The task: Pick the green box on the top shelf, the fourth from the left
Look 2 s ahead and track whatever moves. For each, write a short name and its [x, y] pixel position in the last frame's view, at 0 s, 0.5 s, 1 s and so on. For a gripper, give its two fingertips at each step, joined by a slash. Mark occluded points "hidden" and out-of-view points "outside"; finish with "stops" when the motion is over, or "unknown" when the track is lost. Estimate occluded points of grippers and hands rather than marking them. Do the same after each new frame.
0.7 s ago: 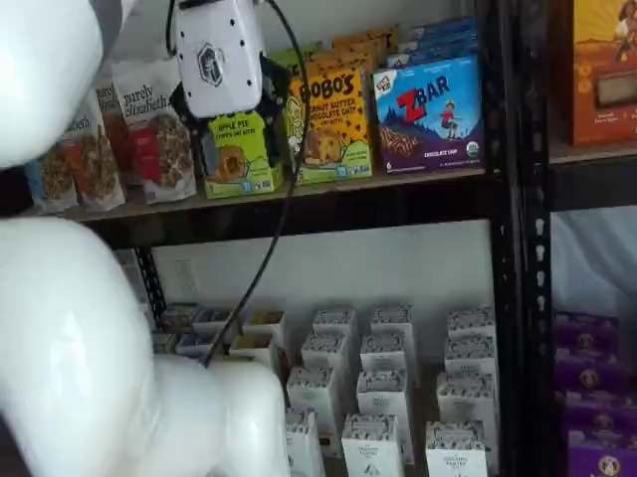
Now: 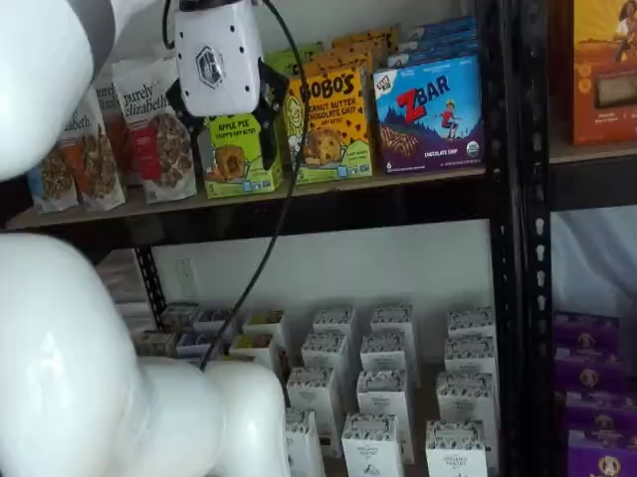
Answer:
white gripper with black fingers: [200, 176]/[268, 169] [207, 166]/[267, 159] [200, 148]/[260, 141] [198, 131]/[254, 123] [203, 115]/[257, 107]

